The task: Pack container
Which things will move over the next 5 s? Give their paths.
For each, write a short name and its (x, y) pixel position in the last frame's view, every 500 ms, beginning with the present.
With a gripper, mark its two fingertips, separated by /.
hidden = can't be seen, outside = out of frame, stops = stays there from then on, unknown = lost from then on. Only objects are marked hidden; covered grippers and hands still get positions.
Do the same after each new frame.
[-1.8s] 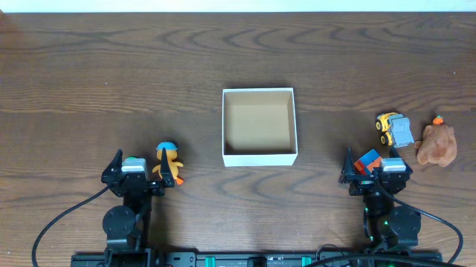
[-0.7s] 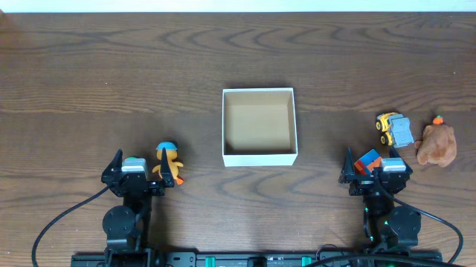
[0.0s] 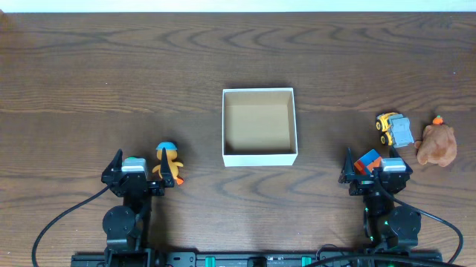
yellow and blue toy truck: (395, 130) (395, 130) (395, 130) (395, 130) (395, 130) (395, 130) (395, 130) (394, 130) (394, 130) (393, 130) (360, 111)
right gripper: (349, 148)/(392, 147) (348, 147)/(390, 147) (375, 137)/(415, 144) (395, 120)/(435, 125) (391, 117)/(430, 120) (387, 119)/(423, 122) (386, 121)/(417, 123) (389, 122)/(411, 123) (390, 122)/(410, 123) (390, 122)/(409, 123) (358, 107)/(377, 107)

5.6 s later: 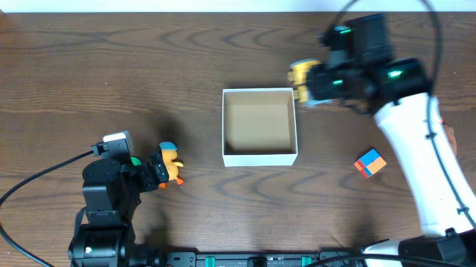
yellow and blue toy truck: (309, 82) (295, 96) (280, 111) (275, 116) (272, 119) (273, 119) (273, 120) (274, 119) (279, 119) stops
right gripper: (309, 85)/(329, 82) (289, 97)/(310, 94) (270, 109)/(290, 106) (261, 111)/(288, 109) (256, 111)/(290, 109) (247, 117)/(281, 111) (239, 123)/(271, 112) (244, 127)/(266, 120) (249, 125)/(269, 119) (271, 92)/(295, 88) (431, 102)/(467, 108)

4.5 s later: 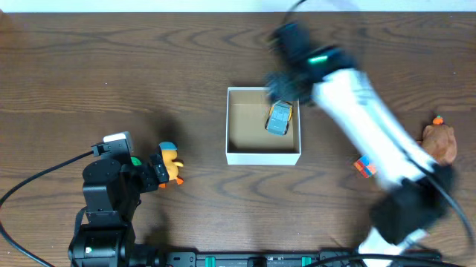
brown plush capybara: (437, 143) (437, 143) (437, 143) (403, 116) (370, 89) (292, 76) (251, 107) (245, 111) (244, 113) (244, 116) (243, 119)
right gripper: (271, 92)/(295, 88) (431, 102)/(467, 108) (421, 131)/(455, 146) (391, 113)/(421, 122) (361, 94)/(388, 98) (285, 92)/(309, 86) (240, 115)/(262, 108) (234, 119)/(256, 110) (234, 120)/(256, 111) (234, 122)/(257, 112) (234, 124)/(260, 113)

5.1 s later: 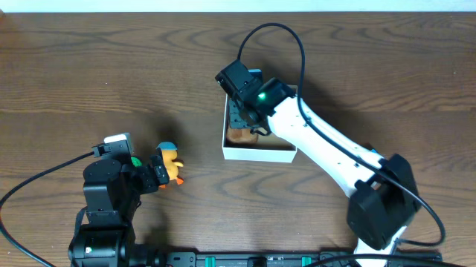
right gripper: (234, 124)/(260, 113) (237, 138)/(263, 127) (234, 138)/(260, 127) (236, 135)/(261, 124) (272, 135)/(300, 136) (317, 134)/(350, 150) (352, 134)/(388, 163) (351, 139)/(385, 169) (350, 144)/(381, 176) (352, 148)/(379, 176) (355, 153)/(376, 175)

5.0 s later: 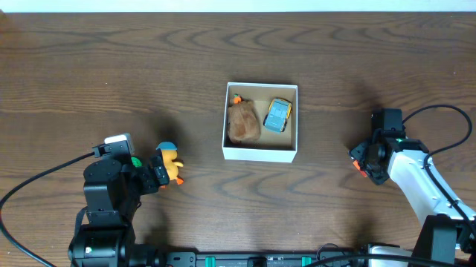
multicolored puzzle cube: (367, 162) (367, 162) (362, 148) hidden hidden (280, 142) stops
left gripper: (118, 158)/(159, 150) (118, 158)/(159, 150) (118, 158)/(159, 150) (118, 158)/(159, 150) (118, 158)/(159, 150) (118, 158)/(159, 150) (118, 158)/(159, 150) (118, 158)/(159, 149) (123, 154)/(163, 146) (140, 144)/(179, 140) (155, 154)/(177, 151)
right gripper: (355, 153)/(376, 175) (356, 154)/(376, 174) (351, 141)/(370, 161) (310, 140)/(331, 150) (269, 139)/(292, 139) (268, 142)/(292, 141) (263, 142)/(297, 141) (318, 112)/(353, 124) (362, 93)/(398, 115) (360, 115)/(397, 136) (360, 115)/(397, 136)

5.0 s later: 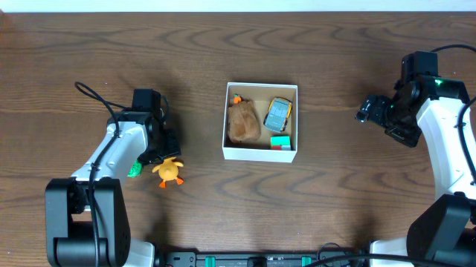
yellow toy duck with blue hat: (168, 164) (167, 164) (211, 122) hidden (268, 137) stops
left gripper: (155, 154)/(177, 151) (155, 154)/(176, 151) (202, 115)/(221, 123) (245, 123)/(261, 138) (259, 123)/(281, 149) (205, 119)/(237, 136) (111, 147)/(146, 134) (100, 163)/(133, 142) (111, 174)/(142, 152) (120, 179)/(145, 159) (123, 176)/(141, 161)

